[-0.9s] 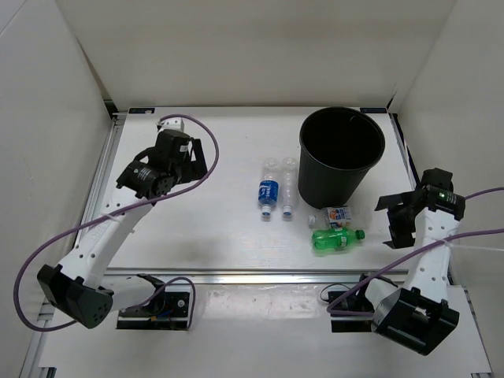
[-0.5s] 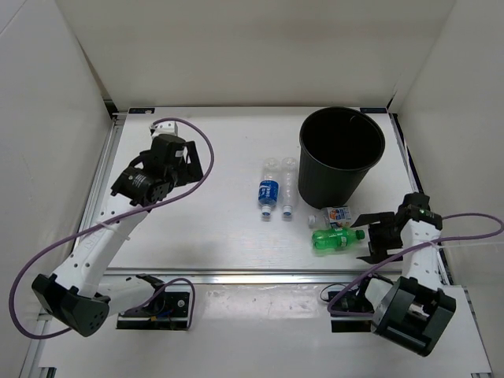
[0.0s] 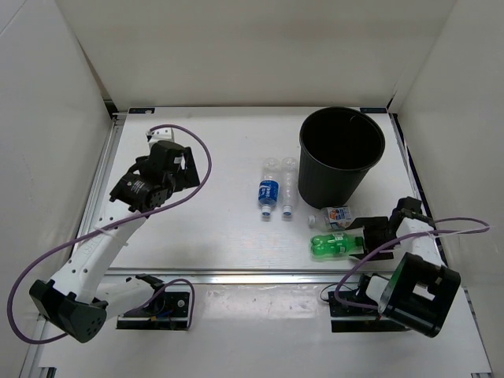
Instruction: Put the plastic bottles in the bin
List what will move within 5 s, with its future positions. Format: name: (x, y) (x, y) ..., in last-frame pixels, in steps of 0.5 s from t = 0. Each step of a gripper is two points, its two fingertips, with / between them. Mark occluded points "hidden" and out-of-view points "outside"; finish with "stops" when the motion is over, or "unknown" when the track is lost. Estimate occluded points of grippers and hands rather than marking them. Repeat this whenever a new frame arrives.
green plastic bottle: (335, 245) (332, 245) (360, 180) (362, 145) hidden hidden hidden hidden hidden hidden hidden
clear bottle with orange and blue label: (339, 218) (339, 218) (339, 218) (339, 218) (339, 218) (339, 218) (342, 220) (375, 162) (343, 147) hidden hidden
robot's left gripper: (161, 180)/(192, 174) (159, 180)/(189, 173) (157, 185)/(187, 177) (165, 183)/(194, 176) (170, 177)/(199, 170) (171, 178)/(200, 172) (174, 179)/(202, 175) (171, 181)/(199, 175) (188, 176)/(216, 170) (236, 155)/(259, 150) (254, 175)/(275, 170)
robot's right gripper: (347, 230)/(351, 254) (349, 239)/(351, 249) (387, 161)/(390, 172) (377, 124)/(383, 138) (390, 160)/(397, 190) (358, 197)/(363, 224) (351, 211)/(357, 228) (386, 156)/(396, 177) (359, 114)/(379, 137) (369, 109)/(391, 131) (373, 122)/(394, 145)

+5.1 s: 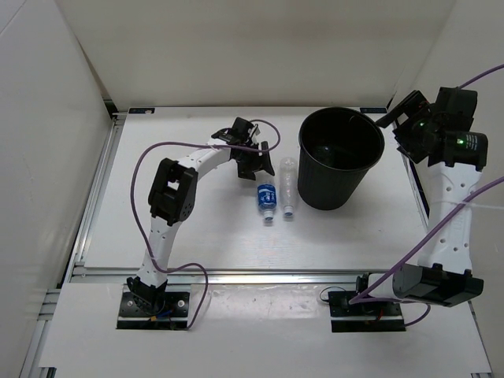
clear bottle with blue label: (266, 191) (252, 162) (293, 63) (345, 157) (352, 159) stops
slim clear unlabelled bottle: (289, 186) (289, 186) (289, 186) (287, 187) (288, 186) (289, 186) (286, 185) (264, 177) (280, 112) (323, 115) (324, 156)
robot's left gripper: (256, 178)/(274, 174) (238, 155)/(250, 150) (275, 41)/(288, 38) (270, 95)/(294, 94) (242, 149)/(262, 145) (256, 171)/(274, 165) (277, 179)/(293, 171) (265, 182)/(273, 176) (264, 45)/(273, 42) (319, 99)/(337, 100) (161, 130)/(186, 117)
robot's right gripper: (377, 122)/(398, 146) (375, 129)/(395, 153) (375, 133)/(395, 157) (380, 145)/(400, 169) (380, 150)/(400, 175) (380, 149)/(401, 173) (381, 148)/(403, 172) (374, 156)/(394, 180) (372, 156)/(391, 180) (377, 150)/(397, 174) (380, 162)/(400, 186)

